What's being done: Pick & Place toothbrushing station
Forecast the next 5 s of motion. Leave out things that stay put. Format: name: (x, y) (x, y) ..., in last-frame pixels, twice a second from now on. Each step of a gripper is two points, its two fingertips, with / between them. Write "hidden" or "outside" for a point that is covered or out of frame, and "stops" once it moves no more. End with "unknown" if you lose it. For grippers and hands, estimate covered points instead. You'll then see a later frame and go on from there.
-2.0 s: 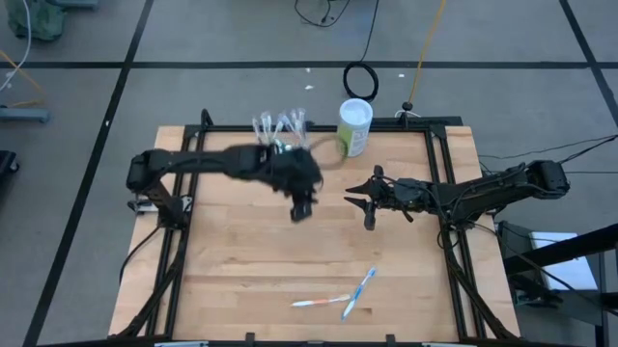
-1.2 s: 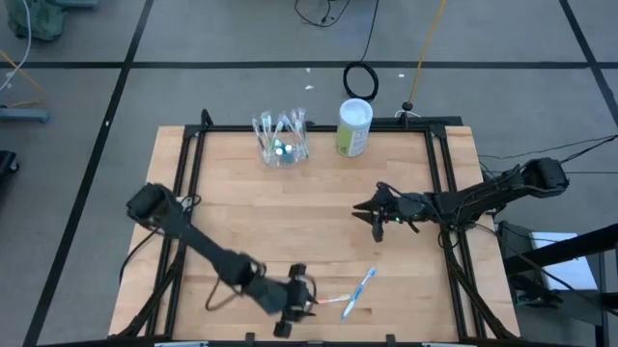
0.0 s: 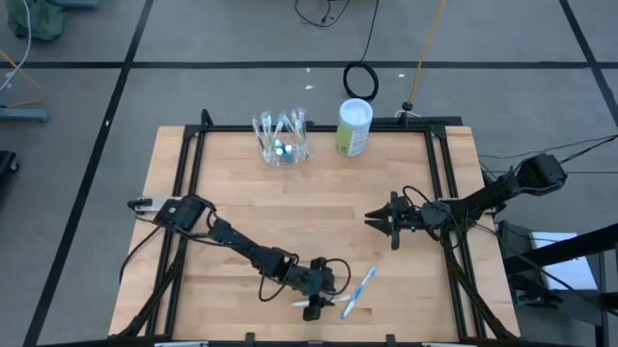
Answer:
orange and white toothbrush: (322, 301) (323, 298) (318, 266) (306, 221) (286, 166) (272, 134) (266, 127) (268, 133) (269, 138) stops
robot's left gripper: (336, 292)/(334, 306) (336, 289)/(335, 299) (331, 279)/(331, 279) (324, 214)/(324, 215) (290, 159)/(290, 159) (273, 128)/(273, 128) (267, 115)/(267, 115) (273, 127)/(273, 127) (273, 142)/(274, 142) (265, 147)/(267, 147) (265, 149)/(273, 152)

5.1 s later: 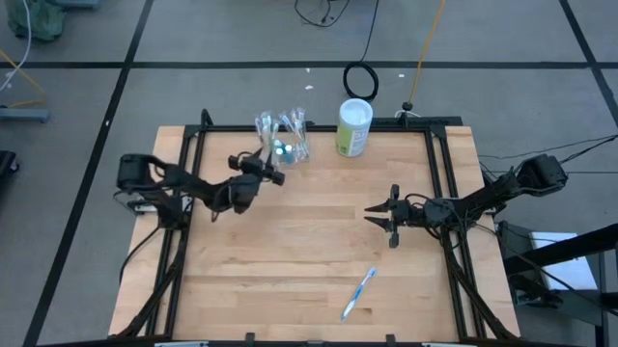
blue and white toothbrush: (358, 293) (358, 293) (358, 293) (357, 292) (355, 289) (344, 285) (328, 279) (319, 274) (321, 269) (318, 265) (317, 261)
robot's left gripper: (264, 149)/(273, 152) (291, 188)/(295, 195) (293, 194)/(297, 202) (292, 196)/(296, 203) (292, 196)/(296, 203) (291, 197)/(295, 204) (314, 231)/(313, 239) (332, 251)/(333, 258) (332, 252)/(333, 259) (331, 247)/(332, 255) (332, 249)/(332, 250)
robot's right gripper: (367, 218)/(367, 212) (365, 219)/(365, 212) (373, 274)/(367, 262) (372, 280)/(365, 270) (370, 277)/(367, 273) (364, 275)/(362, 273) (342, 275)/(340, 273) (334, 255)/(333, 254) (340, 250)/(338, 248) (333, 249)/(332, 248) (332, 246)/(331, 245)

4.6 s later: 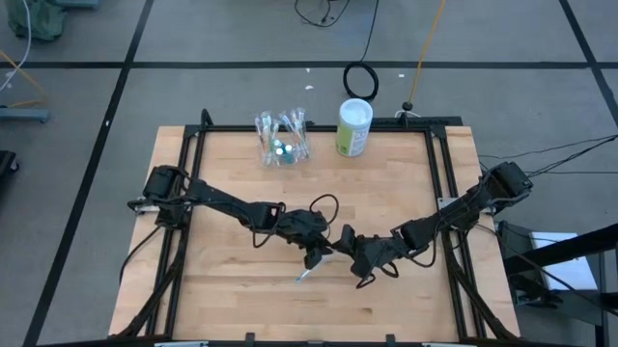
blue and white toothbrush: (317, 264) (317, 260) (315, 255) (323, 170) (311, 119) (311, 120) (310, 124) (309, 129) (306, 135) (297, 141) (287, 143)
robot's left gripper: (331, 247)/(332, 254) (332, 249)/(332, 250) (332, 248)/(332, 250) (335, 165)/(335, 166) (319, 109)/(319, 110) (319, 110)/(319, 110) (322, 114)/(323, 115) (312, 125)/(313, 126) (314, 126)/(315, 127) (301, 128)/(302, 129) (290, 132)/(292, 133)
robot's right gripper: (332, 247)/(331, 246) (333, 247)/(331, 245) (343, 248)/(341, 245) (343, 210)/(343, 207) (343, 212)/(343, 208) (348, 240)/(346, 235) stops

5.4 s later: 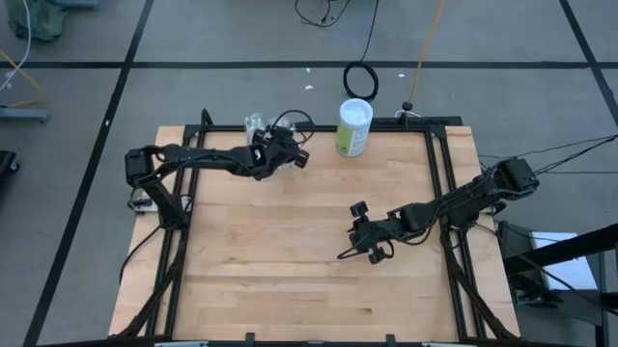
orange and white toothbrush: (259, 142) (254, 142) (253, 143) (252, 143) (248, 144) stops
blue and white toothbrush: (284, 143) (279, 144) (278, 145) (277, 145) (274, 146) stops
clear toothbrush holder: (272, 151) (268, 153) (267, 153) (265, 154) (263, 155) stops
robot's left gripper: (290, 136)/(291, 137) (282, 143)/(283, 144) (274, 145)/(277, 146) (272, 145)/(276, 148) (262, 147)/(269, 151) (257, 144)/(265, 148) (257, 144)/(265, 148) (255, 148)/(263, 154) (225, 143)/(232, 150) (228, 157)/(234, 165) (233, 175)/(235, 185)
robot's right gripper: (349, 236)/(348, 231) (349, 236)/(348, 231) (349, 236)/(348, 231) (349, 237)/(348, 231) (349, 237)/(348, 232) (349, 237)/(348, 232) (349, 237)/(347, 232) (359, 236)/(357, 230) (375, 221)/(374, 214) (379, 217)/(378, 210) (396, 209)/(395, 203)

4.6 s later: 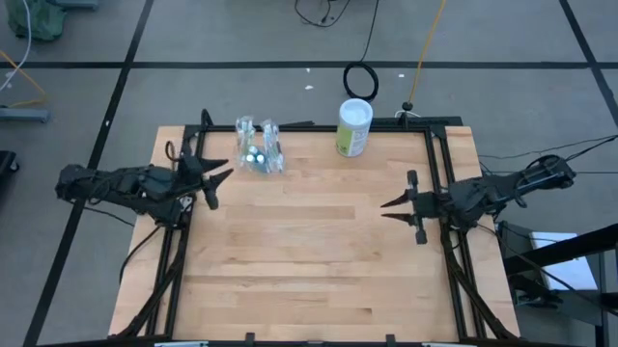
robot's left gripper: (230, 160)/(235, 168) (232, 176)/(234, 186) (226, 181)/(227, 192) (217, 180)/(218, 191) (229, 193)/(229, 204) (238, 206)/(236, 216) stops
robot's right gripper: (382, 214)/(381, 208) (400, 209)/(399, 203) (414, 211)/(412, 205) (415, 210)/(413, 204) (407, 215)/(405, 209) (400, 220)/(398, 214) (395, 225)/(393, 219) (389, 229)/(388, 223) stops

